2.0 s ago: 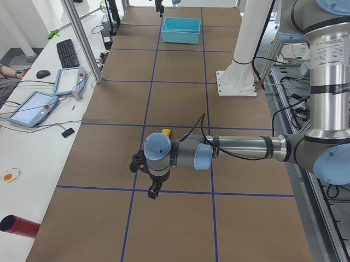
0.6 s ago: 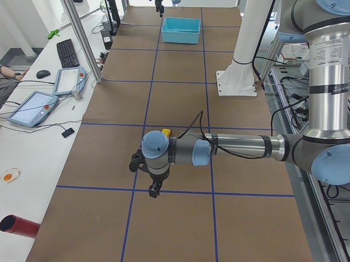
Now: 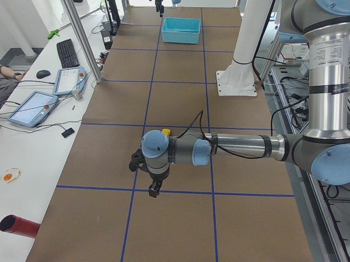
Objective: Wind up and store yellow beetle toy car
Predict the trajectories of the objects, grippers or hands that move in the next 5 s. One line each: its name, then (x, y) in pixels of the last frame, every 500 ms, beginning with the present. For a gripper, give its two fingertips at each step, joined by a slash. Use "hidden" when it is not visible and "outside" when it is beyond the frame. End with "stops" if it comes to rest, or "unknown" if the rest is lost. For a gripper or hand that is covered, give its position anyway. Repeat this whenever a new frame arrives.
robot's left gripper: (157, 193)/(165, 174) (156, 192)/(165, 173) (151, 178)/(160, 160) (153, 149)/(165, 136) (155, 124)/(169, 115) (165, 113)/(180, 109) (167, 115)/(182, 114) (163, 122)/(178, 122) (161, 126)/(176, 127) (160, 128)/(174, 128) (159, 129)/(173, 129)

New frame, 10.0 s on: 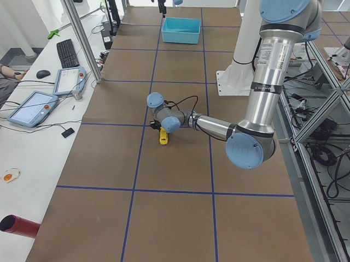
yellow beetle toy car: (164, 136) (163, 137) (163, 138) (163, 141) (163, 144) (162, 147) (161, 151) (161, 156) (161, 159) (161, 162) (161, 164)
robot's left gripper: (160, 131)/(168, 130) (160, 131)/(168, 131) (160, 132)/(168, 132) (161, 135)/(169, 135) (160, 138)/(168, 138) (159, 141)/(167, 141) (157, 146)/(165, 146) (157, 150)/(165, 149) (157, 152)/(165, 152) (158, 155)/(166, 155) (158, 158)/(166, 158)

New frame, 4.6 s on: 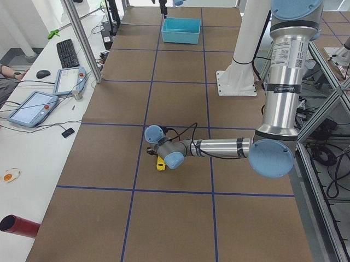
yellow beetle toy car: (161, 162) (161, 165) (161, 168) (163, 160) (166, 142) (170, 115) (172, 99) (173, 95) stops
robot's left gripper: (158, 155)/(166, 155) (158, 158)/(166, 158) (158, 161)/(167, 162) (158, 161)/(168, 162) (155, 161)/(170, 162) (154, 160)/(170, 161) (152, 154)/(168, 154) (151, 148)/(167, 146) (150, 145)/(164, 140) (143, 155)/(155, 145) (138, 171)/(148, 156)
robot's right gripper: (165, 19)/(163, 15) (166, 20)/(163, 15) (166, 20)/(163, 15) (166, 20)/(163, 15) (166, 20)/(163, 15) (166, 20)/(163, 15) (166, 20)/(163, 15) (165, 19)/(163, 15) (164, 20)/(160, 15) (159, 23)/(153, 18) (159, 31)/(152, 26)

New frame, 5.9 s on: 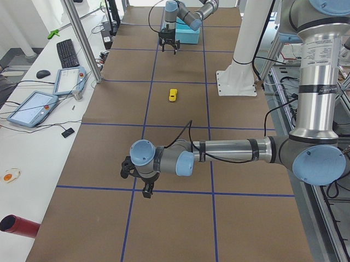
yellow beetle toy car: (173, 95) (173, 95) (173, 95) (173, 95) (173, 95) (173, 96) (174, 96) (172, 73) (171, 47) (173, 28) (181, 22)
robot's right gripper: (174, 55)/(163, 53) (179, 74)/(167, 72) (181, 87)/(169, 85) (180, 91)/(168, 89) (180, 94)/(168, 91) (180, 97)/(168, 94) (177, 98)/(171, 96) (175, 86)/(169, 85) (172, 52)/(166, 51) (177, 25)/(172, 24) (187, 19)/(182, 19)

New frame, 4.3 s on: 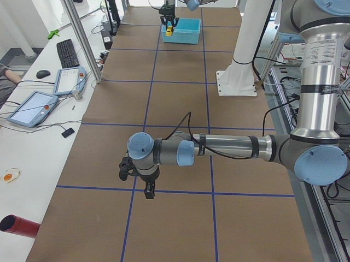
yellow beetle toy car: (170, 31) (178, 24) (183, 21) (181, 27) (181, 30) (181, 33) stops
robot's right gripper: (172, 33)/(167, 32) (186, 19)/(181, 19) (186, 23)/(181, 23) (184, 29)/(179, 29) (184, 32)/(179, 32) (184, 32)/(179, 32) (185, 29)/(175, 29) (179, 19)/(171, 18) (176, 8)/(170, 5) (171, 5)/outside (168, 4)/outside

